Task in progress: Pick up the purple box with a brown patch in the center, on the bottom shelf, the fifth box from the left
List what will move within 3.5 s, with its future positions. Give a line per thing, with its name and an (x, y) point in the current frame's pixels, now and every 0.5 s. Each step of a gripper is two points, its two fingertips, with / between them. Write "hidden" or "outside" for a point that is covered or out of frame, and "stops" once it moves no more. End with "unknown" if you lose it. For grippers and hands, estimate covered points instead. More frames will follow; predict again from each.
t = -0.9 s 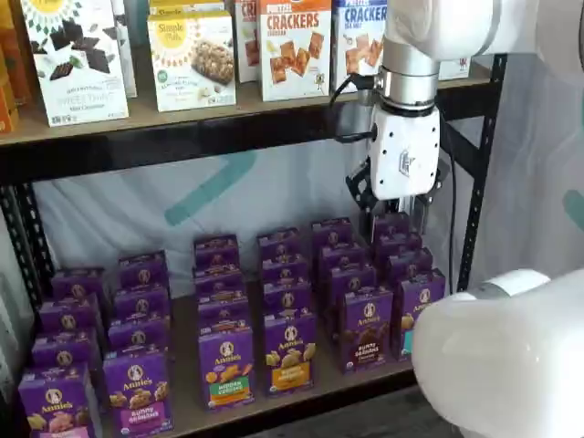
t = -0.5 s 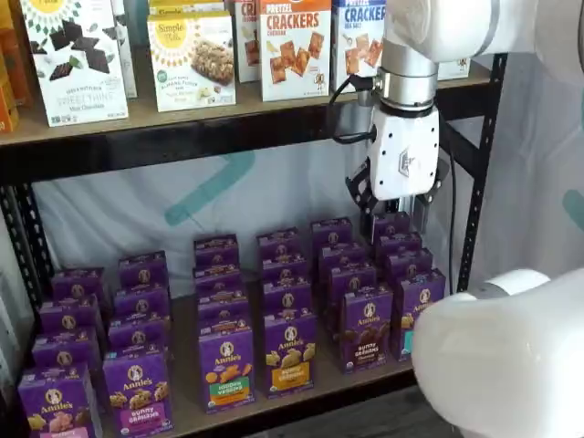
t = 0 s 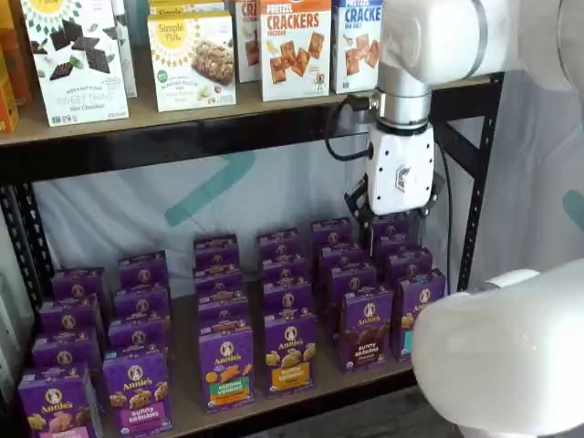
white gripper with black fingers: (370, 256)/(419, 248) (365, 276)/(411, 269) (360, 290)/(403, 282) (357, 301)/(398, 293) (355, 307)/(395, 299) (354, 311)/(393, 303) stops

